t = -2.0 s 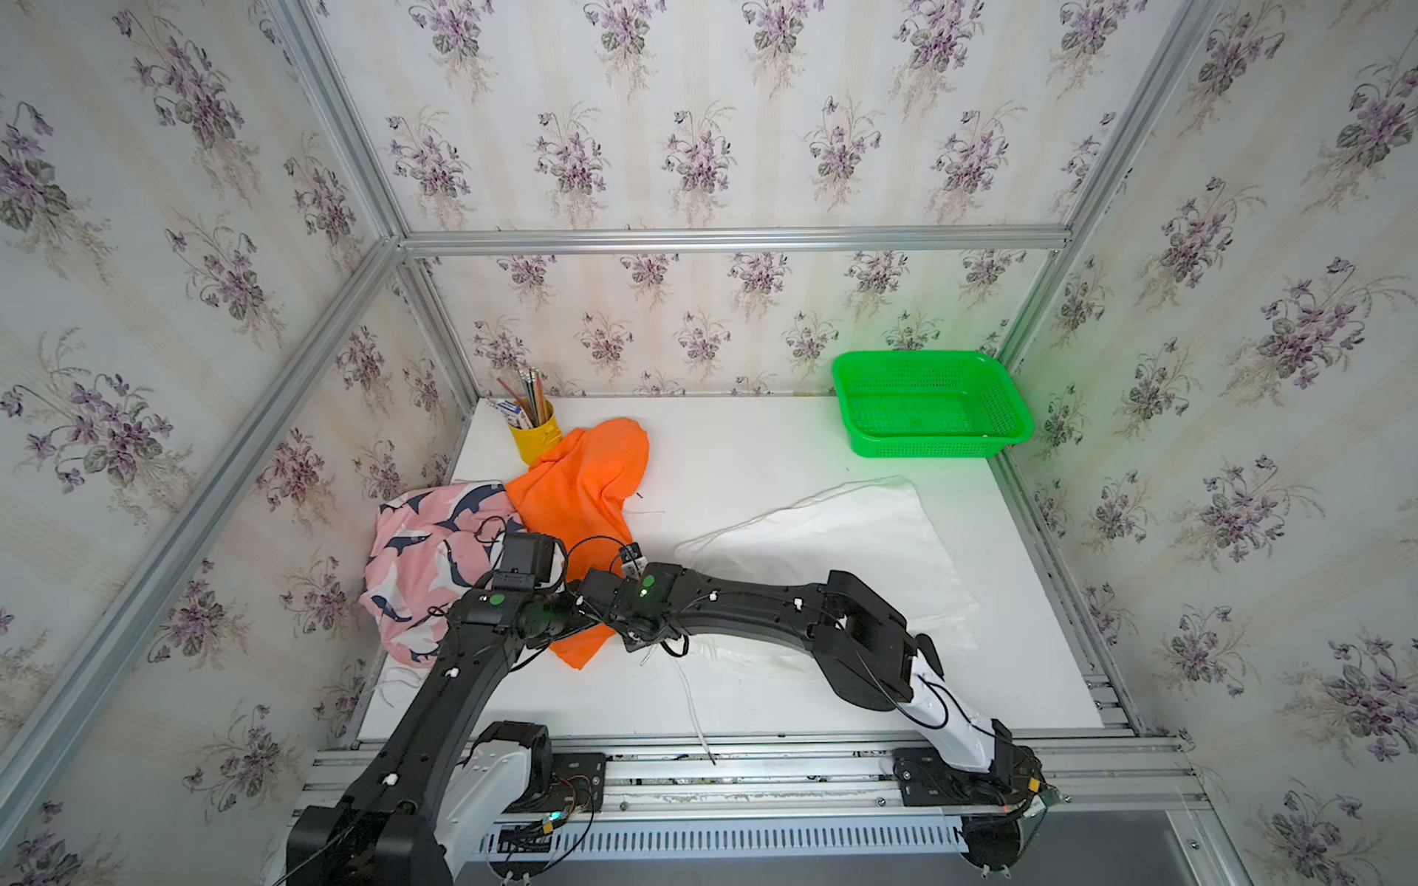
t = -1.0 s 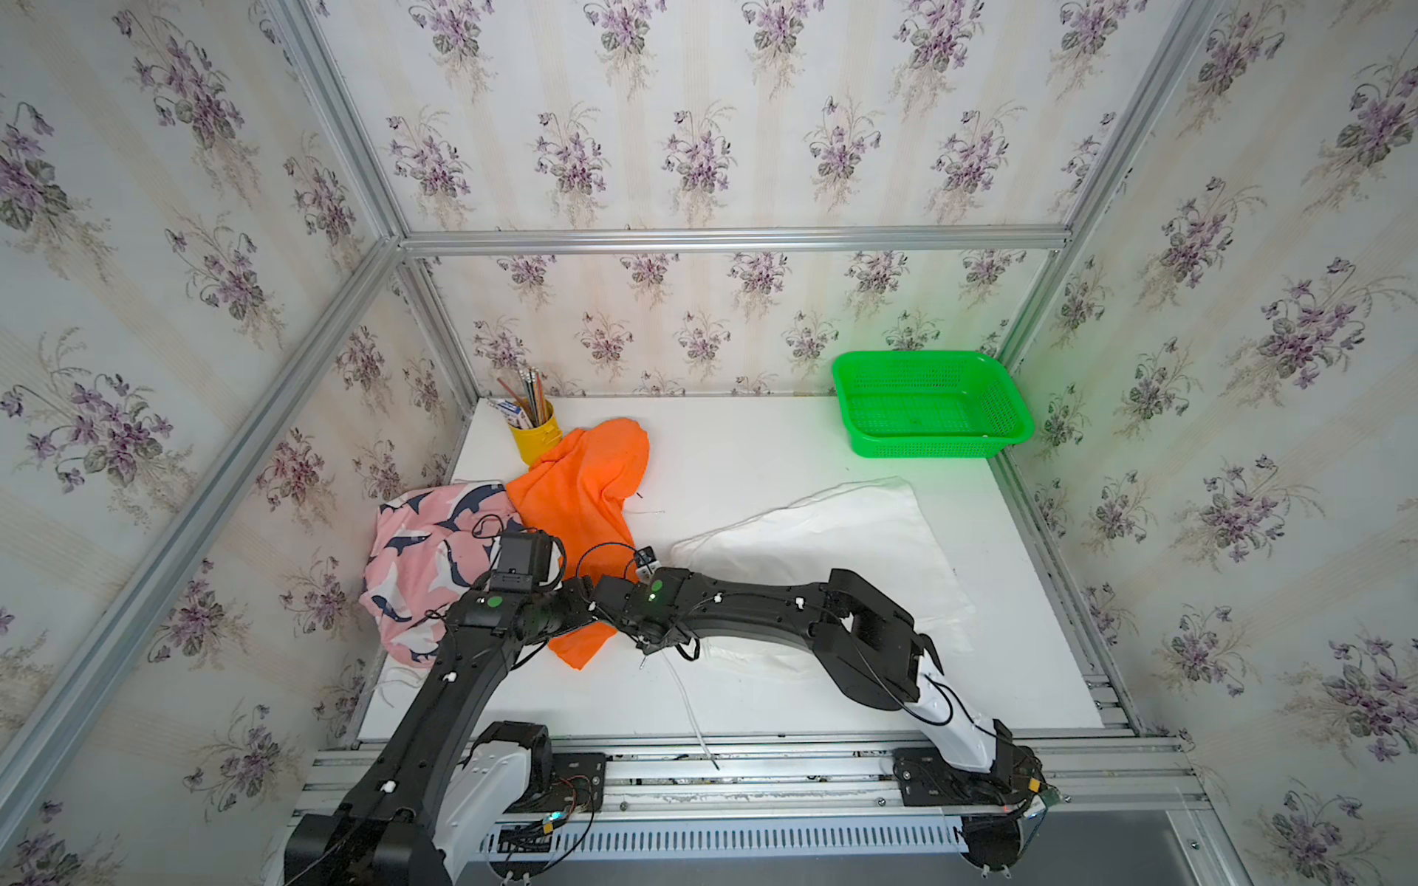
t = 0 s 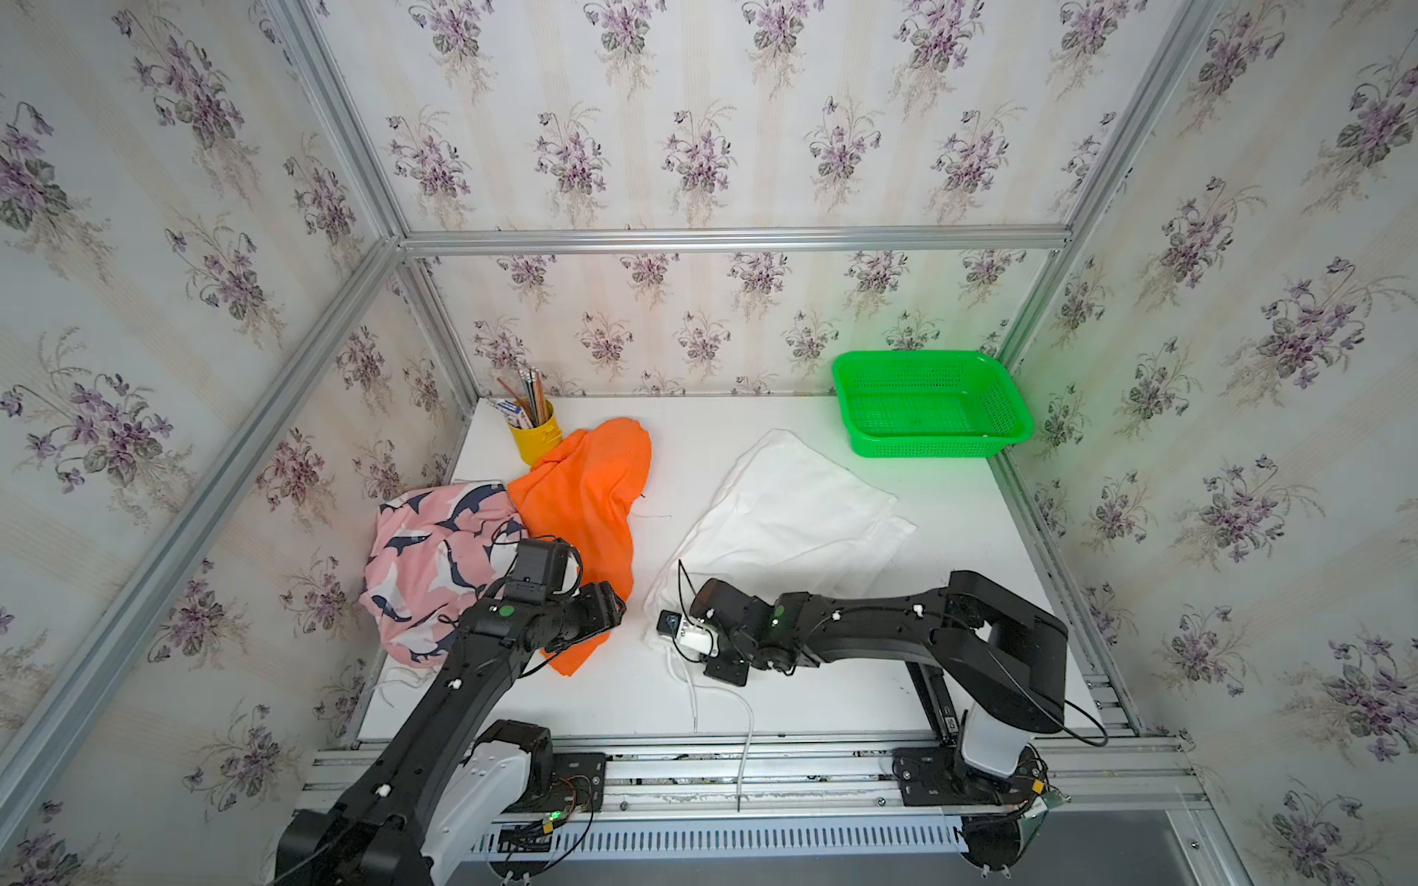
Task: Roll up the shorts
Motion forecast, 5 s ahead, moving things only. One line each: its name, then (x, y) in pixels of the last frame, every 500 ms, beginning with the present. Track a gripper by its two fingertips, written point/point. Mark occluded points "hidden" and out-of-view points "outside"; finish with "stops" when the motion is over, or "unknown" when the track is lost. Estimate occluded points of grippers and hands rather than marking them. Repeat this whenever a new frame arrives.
robot's left gripper: (594, 623)/(627, 608) (649, 646)/(679, 640) (673, 626)/(683, 624) (676, 614)/(685, 611) (677, 615)/(685, 611) (679, 615)/(687, 611) (677, 619)/(688, 613) (678, 608)/(683, 605) stops
robot's right gripper: (706, 661)/(709, 648) (714, 665)/(714, 649) (725, 665)/(736, 616) (680, 666)/(703, 611) (681, 626)/(719, 587) (718, 626)/(748, 598) (730, 626)/(733, 624) (681, 669)/(710, 622) (669, 644)/(701, 605) (702, 623)/(719, 605) (721, 628)/(728, 620)

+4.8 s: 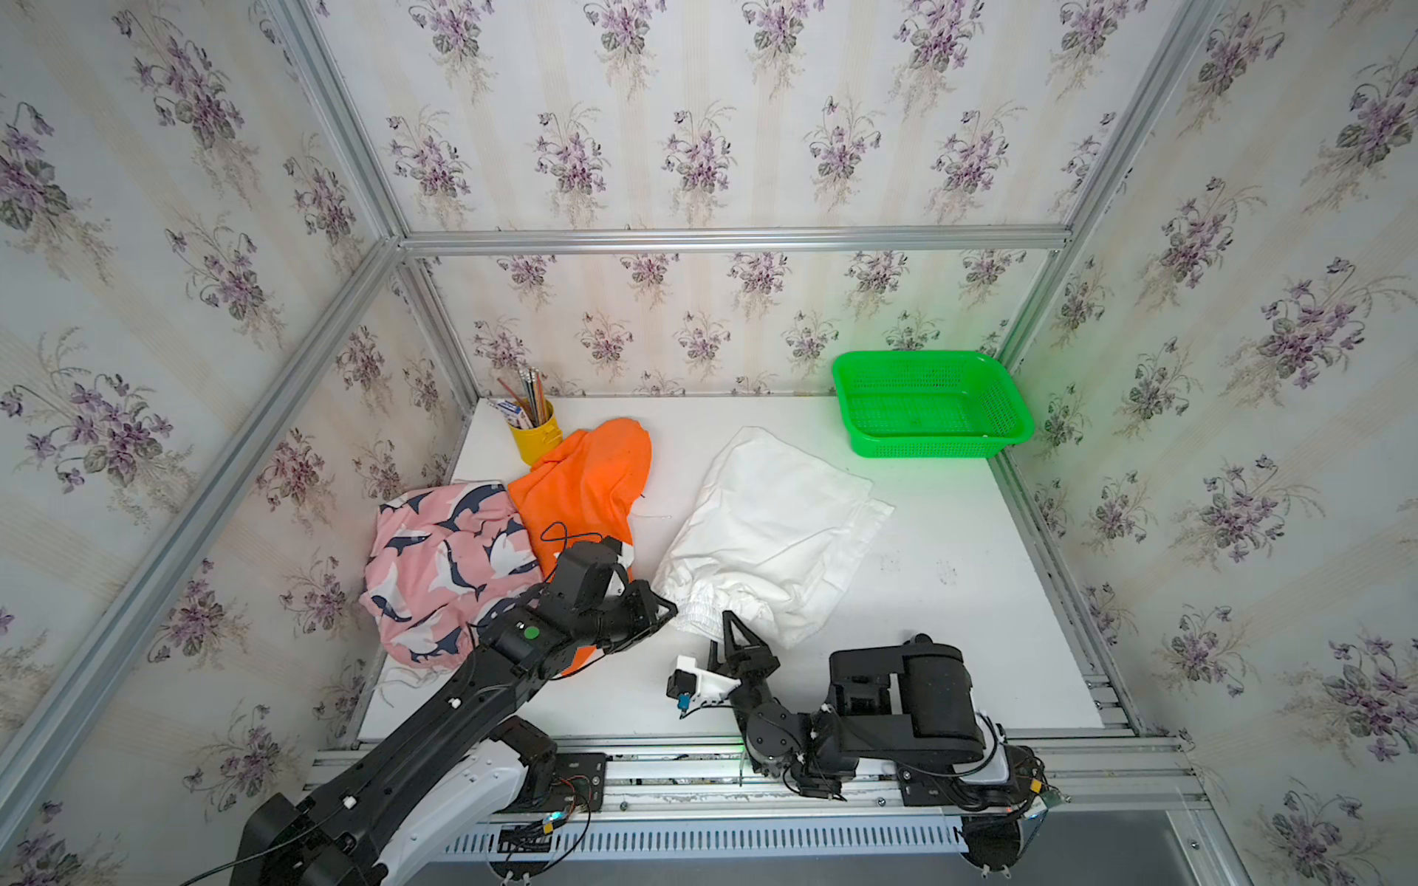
white shorts: (769, 536) (767, 540) (742, 562) (737, 569) (740, 555) (730, 565) (754, 564) (778, 563) (757, 557) stops
robot's left gripper: (672, 613)/(676, 610) (652, 615)/(674, 603) (663, 595)/(685, 592) (692, 654)/(705, 656) (697, 620)/(710, 623) (657, 575)/(687, 579) (676, 603)/(700, 600) (703, 555)/(724, 551) (650, 565)/(683, 563) (657, 611)/(688, 614) (660, 603)/(688, 606)
robot's right gripper: (717, 625)/(729, 612) (726, 640)/(729, 636) (696, 664)/(700, 658) (703, 693)/(705, 685) (711, 651)/(714, 645) (685, 627)/(686, 622) (730, 641)/(732, 637) (722, 603)/(725, 599) (721, 636)/(724, 634) (720, 619)/(724, 617) (726, 621)/(737, 612)

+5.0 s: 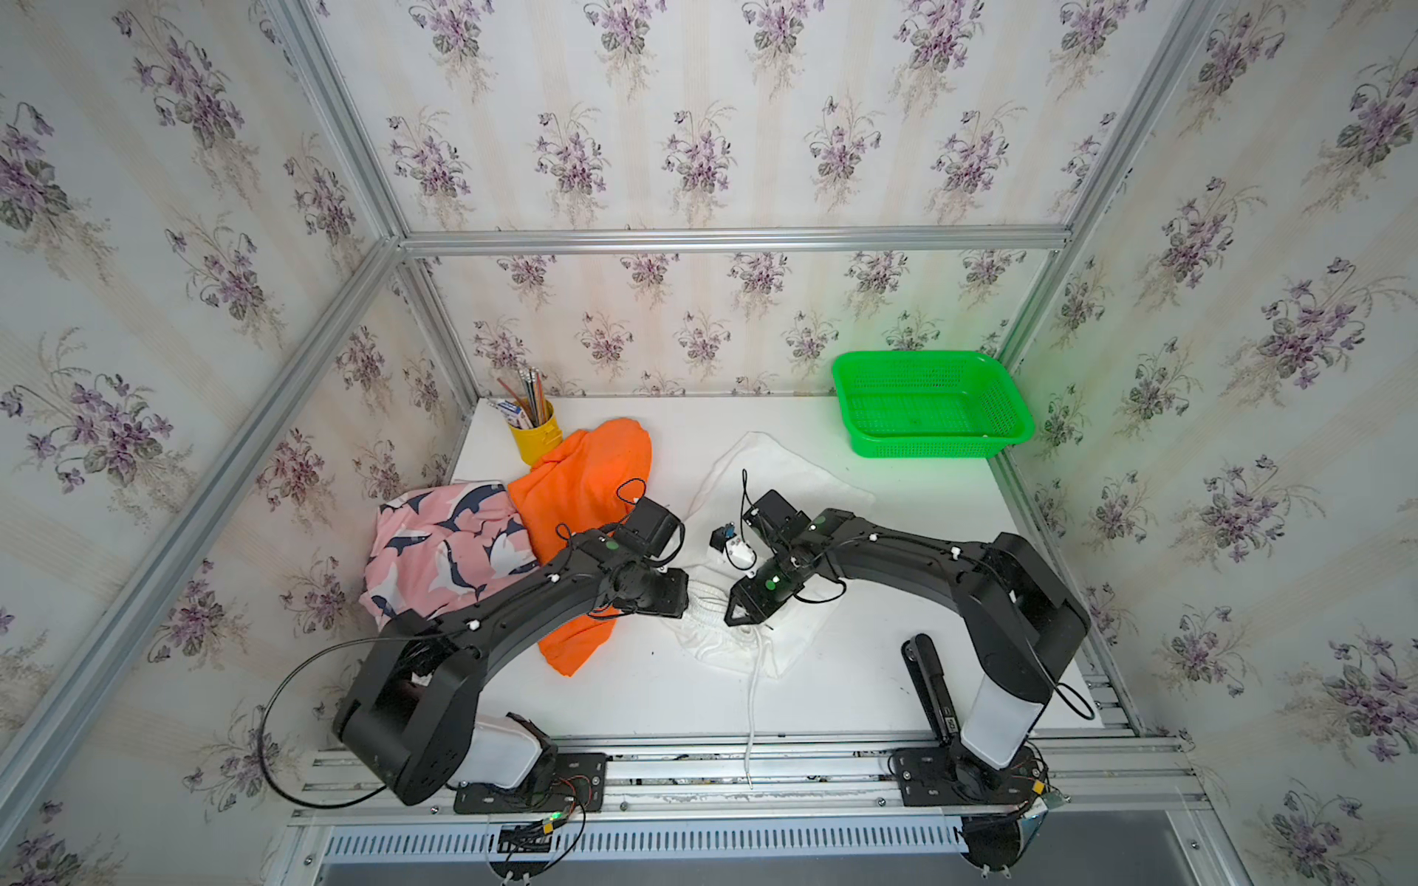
robot's left gripper: (660, 603)/(688, 606) (662, 601)/(688, 604) (644, 613)/(671, 613) (641, 626)/(675, 626) (658, 620)/(675, 622) (666, 616)/(678, 617) (669, 615)/(682, 616) (662, 606)/(686, 609) (636, 618)/(676, 618) (643, 631)/(685, 626) (658, 621)/(686, 616)
robot's right gripper: (726, 621)/(737, 612) (703, 617)/(717, 602) (701, 619)/(704, 616) (690, 651)/(693, 649) (705, 635)/(715, 628) (733, 646)/(735, 644) (722, 636)/(737, 623) (720, 647)/(723, 645) (719, 645)/(722, 643) (721, 644)/(725, 643) (730, 636)/(733, 634)

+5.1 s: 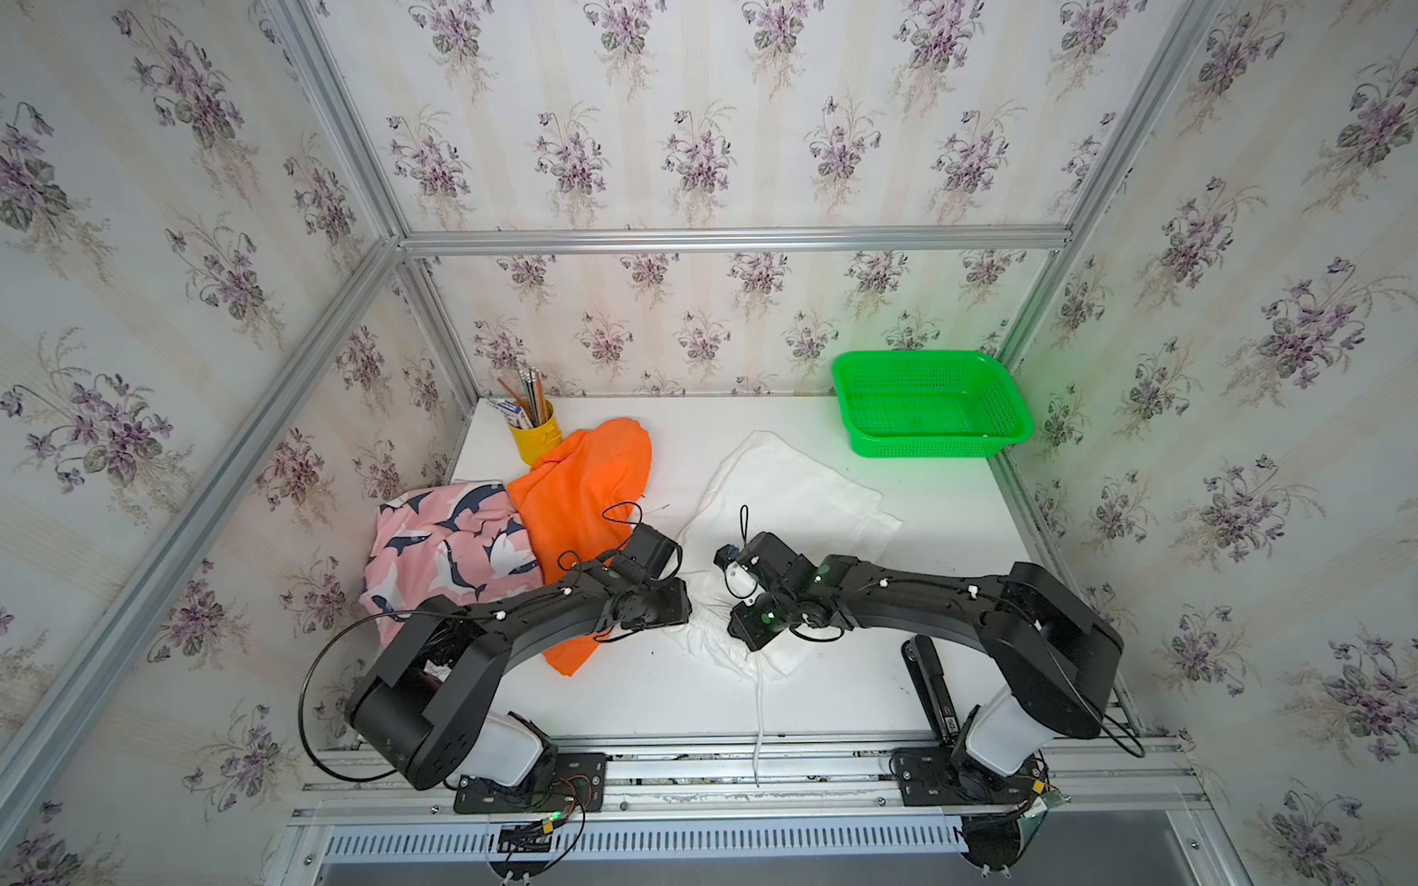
robot's right gripper: (730, 632)/(737, 626) (709, 643)/(725, 616) (699, 658)/(710, 621) (691, 653)/(702, 617) (692, 649)/(702, 613) (691, 652)/(700, 617) (693, 654)/(701, 618) (695, 661)/(705, 612) (698, 670)/(706, 620) (685, 679)/(691, 629) (692, 668)/(695, 647)

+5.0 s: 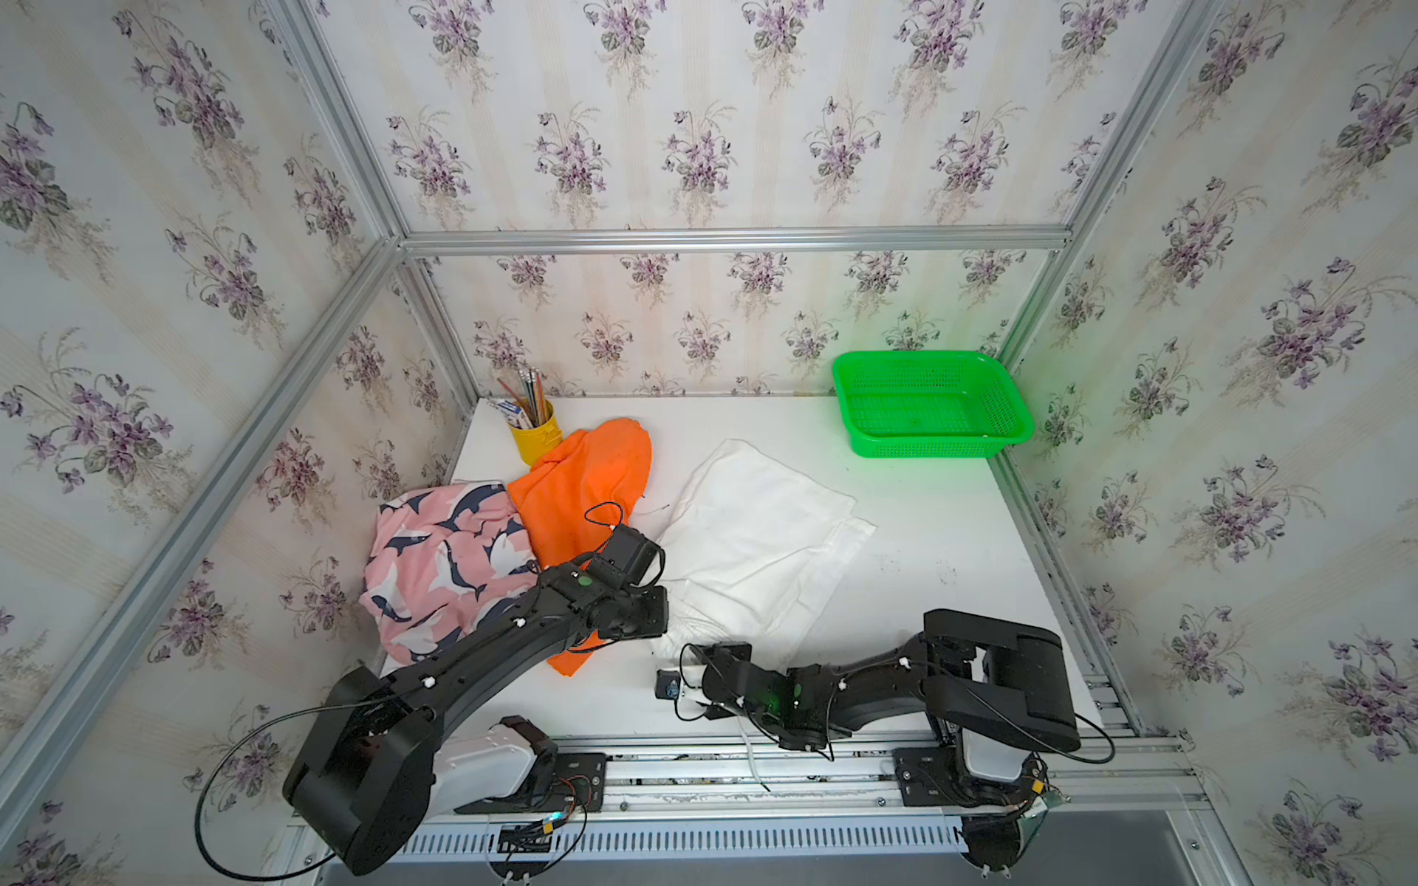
white shorts: (756, 554) (753, 558) (753, 565) (765, 557) (779, 549) (789, 547) (789, 540) (789, 540) (784, 543) (773, 554) (762, 565)
robot's left gripper: (654, 622)/(666, 621) (637, 613)/(671, 609) (630, 621)/(664, 618) (637, 595)/(675, 595) (669, 610)/(694, 609) (676, 602)/(698, 601) (666, 599)/(690, 598) (666, 604)/(689, 602) (646, 586)/(678, 581) (646, 582)/(681, 581) (678, 587)/(695, 590)
robot's right gripper: (692, 668)/(695, 647) (694, 669)/(696, 661) (701, 652)/(703, 647) (720, 629)/(723, 628) (729, 615)/(738, 614) (716, 617)/(738, 583) (696, 625)/(713, 588) (709, 637)/(728, 597) (706, 620)/(709, 614) (701, 622)/(704, 619) (722, 614)/(737, 609)

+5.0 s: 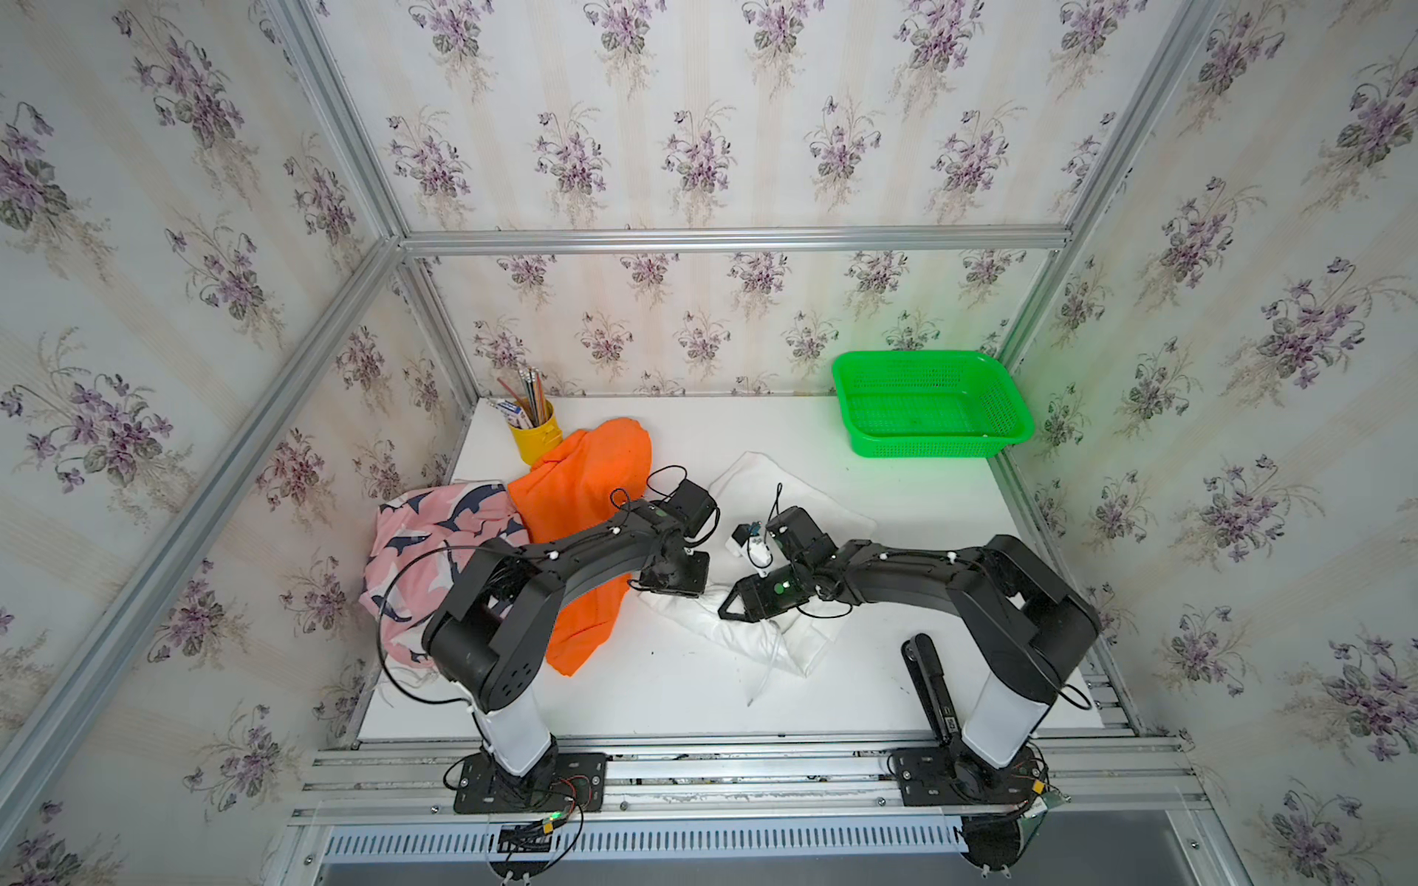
white shorts: (762, 565) (773, 556) (782, 547) (782, 540) (756, 562) (759, 567) (780, 549) (788, 543) (747, 579) (751, 583) (760, 587)
robot's left gripper: (678, 587)/(695, 590) (689, 585)/(702, 588) (688, 583)/(702, 586) (685, 584)/(700, 587) (643, 554)/(679, 560) (668, 579)/(706, 589) (690, 585)/(705, 590) (672, 581)/(699, 587) (628, 611)/(676, 583) (638, 617)/(677, 575) (669, 597)/(678, 589)
robot's right gripper: (722, 614)/(737, 609) (764, 622)/(768, 621) (724, 624)/(748, 591) (730, 622)/(743, 595) (707, 653)/(710, 648) (719, 619)/(728, 619) (742, 614)/(765, 586) (736, 603)/(738, 598) (699, 627)/(703, 623) (702, 623)/(705, 622) (714, 597)/(739, 579)

